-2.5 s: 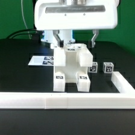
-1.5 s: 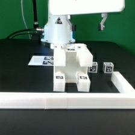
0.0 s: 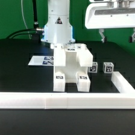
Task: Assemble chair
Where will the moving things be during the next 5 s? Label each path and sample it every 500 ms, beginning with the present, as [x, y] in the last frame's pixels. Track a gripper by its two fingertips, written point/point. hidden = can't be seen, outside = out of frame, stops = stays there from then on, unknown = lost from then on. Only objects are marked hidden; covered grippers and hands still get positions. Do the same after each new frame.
white cube nut with markers: [108, 68] [108, 68] [108, 68] [108, 68] [109, 68] [109, 67] [112, 67] stops
gripper: [108, 43]/[129, 42] [108, 53]/[128, 53] [108, 57]/[127, 57] [108, 64]/[127, 64] [108, 65]/[127, 65] [107, 66]/[126, 66] [107, 66]/[126, 66] [109, 64]/[128, 64] [112, 66]/[130, 64] [112, 68]/[129, 66] [108, 69]/[124, 67]

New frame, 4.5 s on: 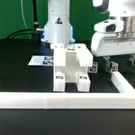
white cube nut with markers: [112, 67] [112, 67] [112, 67] [113, 67] [117, 51] [119, 40] [110, 32] [107, 31] [93, 33] [90, 35] [84, 39]
gripper: [112, 68]/[129, 66] [108, 69]/[124, 67] [106, 69]/[121, 67] [110, 69]/[117, 68] [115, 57]/[122, 56] [115, 42]/[122, 41] [105, 35]/[113, 35] [103, 33]/[110, 32] [88, 36]/[95, 35] [83, 39]/[90, 38] [79, 42]/[86, 41]

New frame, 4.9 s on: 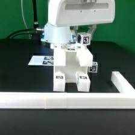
white cube nut with markers: [84, 39] [84, 41] [85, 43] [85, 43] [84, 43] [84, 43] [87, 43] [90, 43] [91, 43] stops
white chair assembly: [72, 65] [71, 66] [71, 67] [71, 67] [71, 67] [71, 67] [75, 67] [79, 67] [80, 67] stops
gripper: [79, 42]/[86, 41] [79, 45]/[87, 44] [79, 45]/[87, 44] [80, 45]/[87, 45] [79, 45]/[87, 45] [79, 45]/[89, 45] [81, 45]/[90, 46] [89, 45]/[95, 46] [88, 44]/[99, 46] [85, 44]/[106, 45] [84, 45]/[107, 44]

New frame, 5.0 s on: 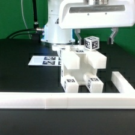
white cube nut with markers: [92, 43] [92, 43] [92, 43] [91, 43] [91, 43] [91, 43] [91, 43] [91, 43] [92, 44] [93, 44] [95, 44]
gripper: [84, 45]/[107, 44] [84, 45]/[105, 43] [93, 45]/[103, 42] [95, 46]/[99, 41] [102, 46]/[95, 41] [102, 46]/[88, 41] [99, 45]/[85, 40] [94, 44]/[87, 41] [92, 44]/[91, 42] [91, 43]/[94, 43] [90, 43]/[98, 43]

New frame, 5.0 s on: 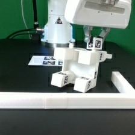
white cube nut with markers: [95, 44] [94, 45] [93, 45] [91, 46] [84, 47] [79, 47] stops
white chair assembly: [78, 67] [78, 67] [80, 67] [82, 66] [80, 65] [79, 65] stops
gripper: [90, 43]/[98, 43] [89, 43]/[99, 45] [90, 43]/[101, 45] [87, 44]/[96, 45] [80, 45]/[85, 46] [79, 46]/[81, 46] [80, 36]/[87, 36] [73, 40]/[91, 39] [70, 42]/[94, 39] [73, 43]/[96, 40] [74, 44]/[90, 40]

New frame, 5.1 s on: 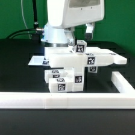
white cube nut with markers: [80, 47] [80, 47] [80, 47] [79, 47] [78, 47] [77, 48] [77, 48] [77, 48] [77, 48] stops
gripper: [74, 45]/[87, 40] [82, 46]/[83, 42] [83, 47]/[77, 43] [83, 47]/[76, 43] [79, 46]/[76, 44] [74, 46]/[76, 44] [72, 46]/[78, 45] [71, 46]/[80, 46] [72, 46]/[83, 47] [73, 46]/[84, 47] [67, 43]/[92, 45]

